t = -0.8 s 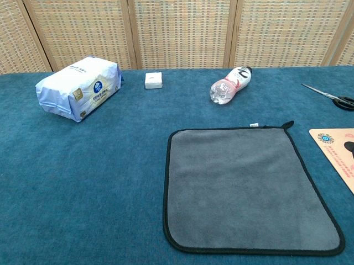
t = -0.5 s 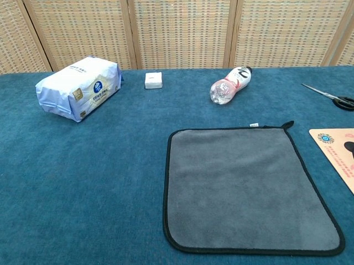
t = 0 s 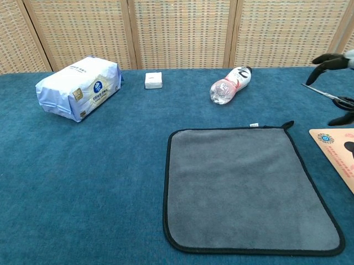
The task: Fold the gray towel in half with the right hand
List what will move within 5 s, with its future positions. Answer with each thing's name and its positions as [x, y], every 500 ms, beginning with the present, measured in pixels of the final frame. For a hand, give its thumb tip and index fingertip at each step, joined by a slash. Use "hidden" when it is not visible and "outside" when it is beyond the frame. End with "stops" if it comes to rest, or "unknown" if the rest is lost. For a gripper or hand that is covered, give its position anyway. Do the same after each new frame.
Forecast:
gray towel with green underside: [247, 190] [247, 190] [247, 190] [247, 190] [247, 190] [247, 190] [247, 192] [248, 198] [249, 204] [250, 208] [251, 210]
right robot hand: [329, 124]/[307, 84] [278, 125]/[267, 103] [248, 129]/[243, 118] [247, 134]/[243, 125] [245, 136]/[245, 129] [244, 137]/[245, 130] [254, 149]/[254, 142] [268, 170]/[268, 164] [276, 192]/[274, 184] [277, 209]/[275, 201] [275, 222]/[273, 214]

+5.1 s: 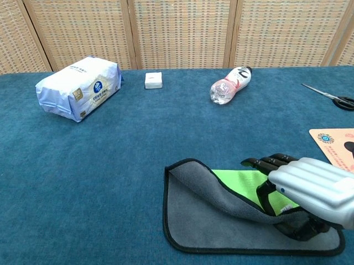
right robot hand: [275, 225]/[273, 217] [278, 236]/[275, 228] [280, 242]/[275, 233] [271, 218]/[241, 170] [252, 196]/[215, 139] [220, 186]/[203, 160] [207, 189]/[202, 177] [203, 199]/[205, 192] [183, 228]/[184, 221] [174, 248]/[153, 220] [180, 235]/[144, 192]

